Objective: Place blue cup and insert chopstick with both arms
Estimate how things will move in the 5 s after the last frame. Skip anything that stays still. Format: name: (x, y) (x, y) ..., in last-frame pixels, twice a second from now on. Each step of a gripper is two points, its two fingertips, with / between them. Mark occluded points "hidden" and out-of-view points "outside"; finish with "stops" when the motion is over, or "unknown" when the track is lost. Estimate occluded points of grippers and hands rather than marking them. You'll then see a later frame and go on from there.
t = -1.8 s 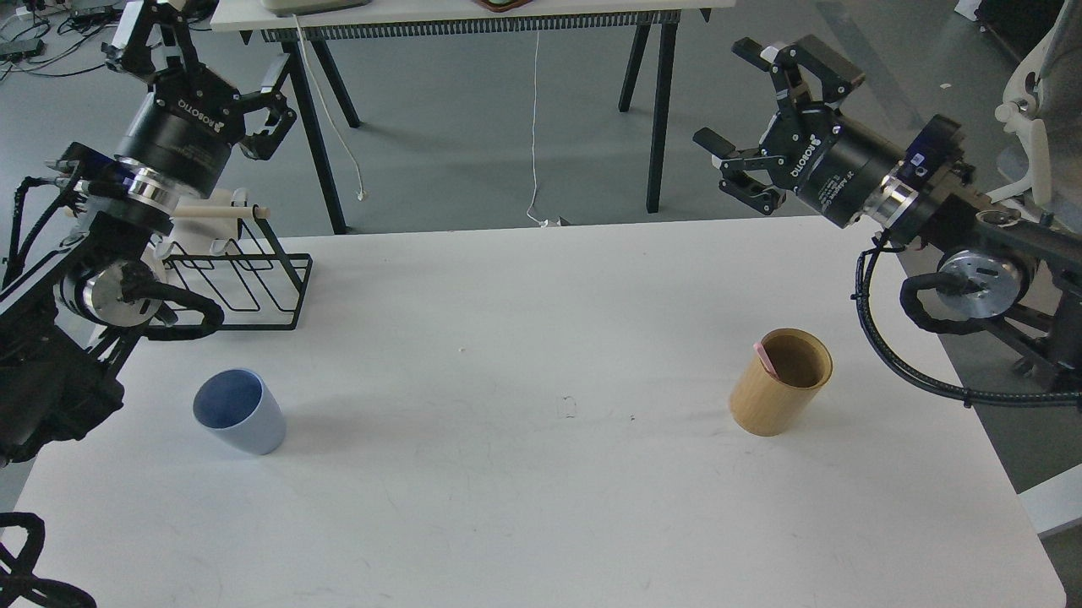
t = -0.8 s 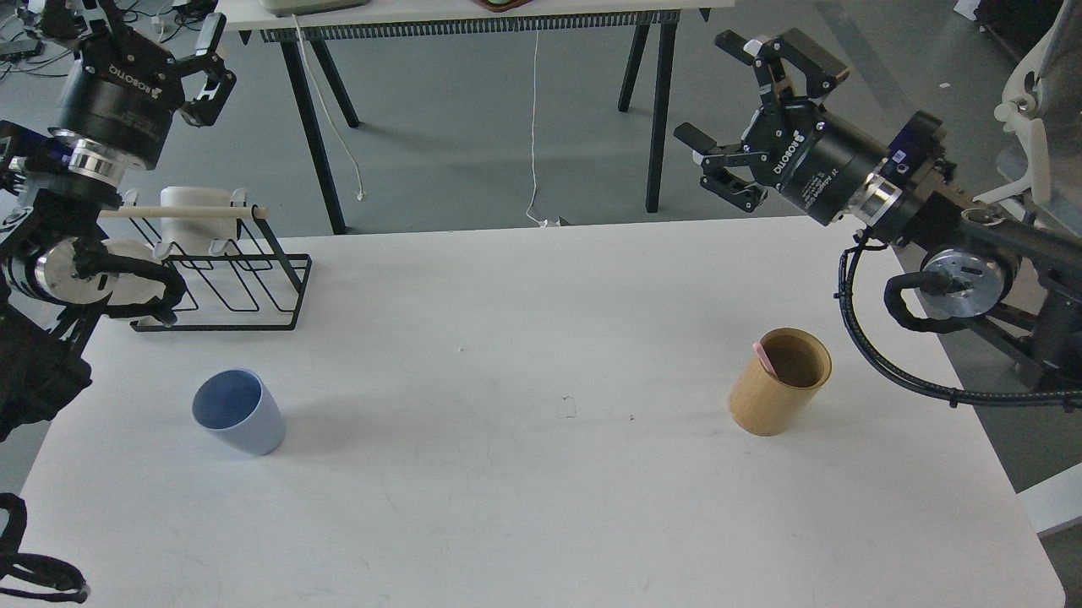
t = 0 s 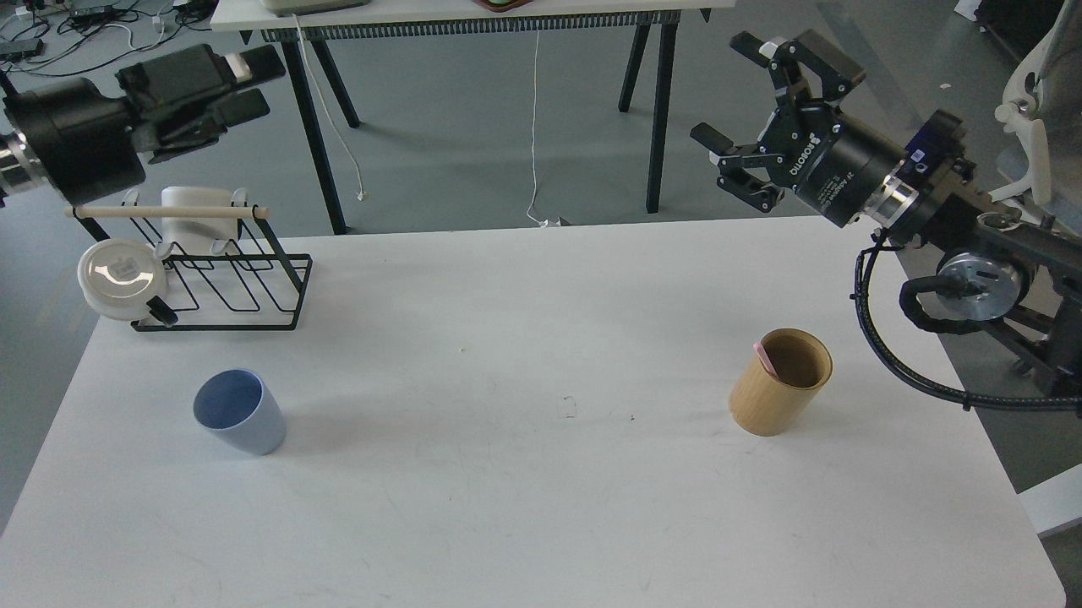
blue cup: (240, 410) (240, 410) (240, 410) (240, 410) (235, 409) (227, 409) (234, 400) (340, 329) (445, 305) (506, 349) (566, 388)
robot's left gripper: (292, 135)/(262, 153) (269, 336)/(220, 316) (228, 370)/(176, 351) (222, 386)/(173, 372) (209, 390)/(179, 378) (196, 387)/(183, 382) (195, 388)/(192, 387) (302, 316)/(300, 314) (454, 300)/(453, 297) (527, 357)/(526, 353) (568, 361)/(567, 357)
robot's right gripper: (734, 52)/(697, 134) (755, 68)/(718, 147) (768, 72)/(730, 151) (768, 83)/(731, 160) (773, 88)/(735, 164) (773, 98)/(736, 174) (779, 92)/(741, 168) (898, 53)/(849, 131) (1075, 73)/(1008, 153) outside/(1043, 192) outside/(1053, 196)

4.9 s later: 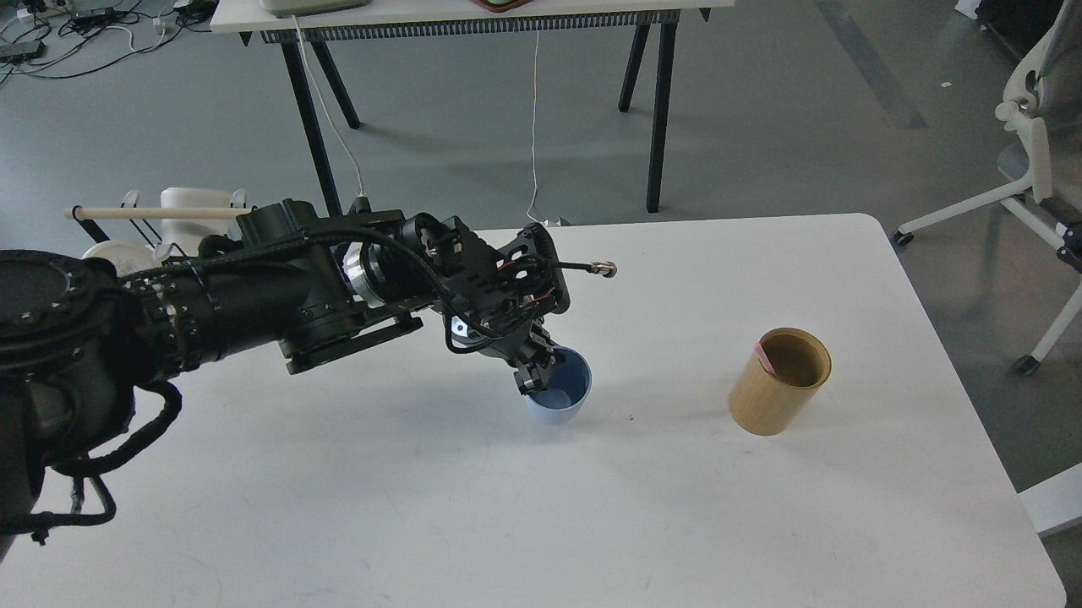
blue cup: (556, 385) (581, 393) (572, 395) (576, 397) stops
robot's left gripper: (557, 357)/(556, 353) (572, 358)/(570, 351) (579, 376)/(570, 351) (638, 314)/(600, 286) (540, 71)/(522, 118) (365, 5)/(383, 74) outside/(363, 64) (350, 16)/(369, 86) (342, 39)/(362, 106) (341, 47)/(360, 113) (339, 49)/(359, 115)
robot's right gripper: outside/(1052, 195) outside/(1055, 198) outside/(1057, 199) outside/(1046, 195) (1049, 82)/(1030, 153) (917, 280)/(972, 257) (850, 342)/(895, 287) (785, 372)/(820, 322) (733, 367)/(755, 335) (737, 351)/(748, 335) (749, 345)/(753, 340)

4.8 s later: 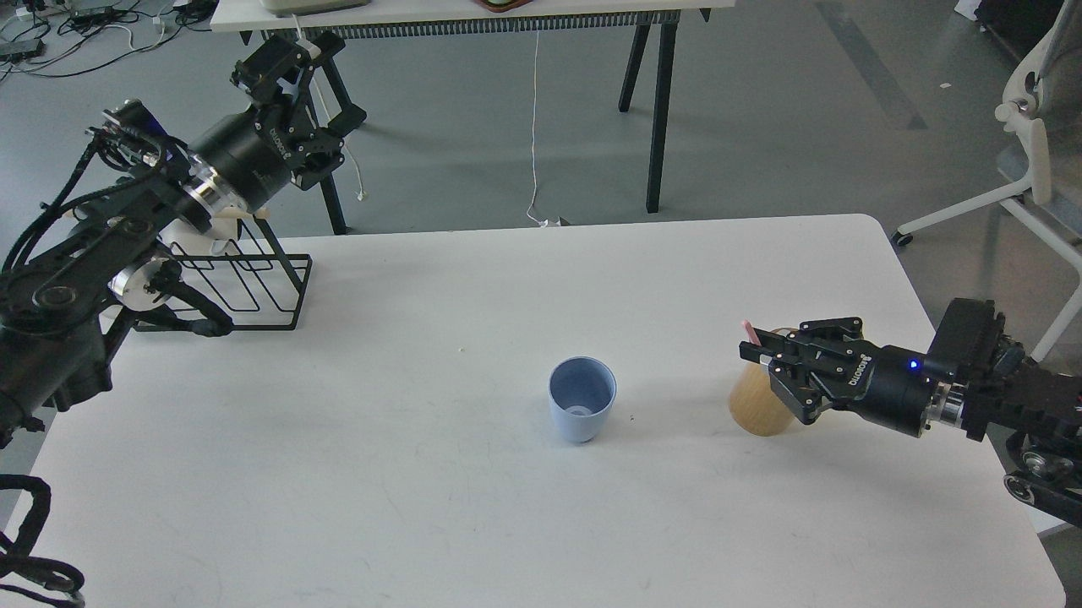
pink chopstick: (769, 368) (776, 358) (796, 320) (798, 231) (675, 216) (588, 270) (576, 323) (573, 347) stops
robot's left gripper: (341, 48)/(360, 115) (340, 53)/(359, 118) (344, 54)/(363, 119) (350, 60)/(369, 125) (334, 75)/(353, 139) (281, 63)/(315, 130) (283, 69)/(316, 135) (282, 72)/(315, 138) (284, 62)/(319, 129) (315, 63)/(350, 129) (317, 69)/(352, 135)
robot's right gripper: (742, 347)/(748, 340) (759, 340)/(762, 336) (789, 288)/(790, 287) (802, 188)/(802, 188) (682, 169)/(682, 169) (567, 246)/(567, 246) (566, 289)/(568, 284) (561, 308)/(585, 271) (612, 95)/(653, 84) (724, 43)/(685, 121) (827, 47)/(772, 117)

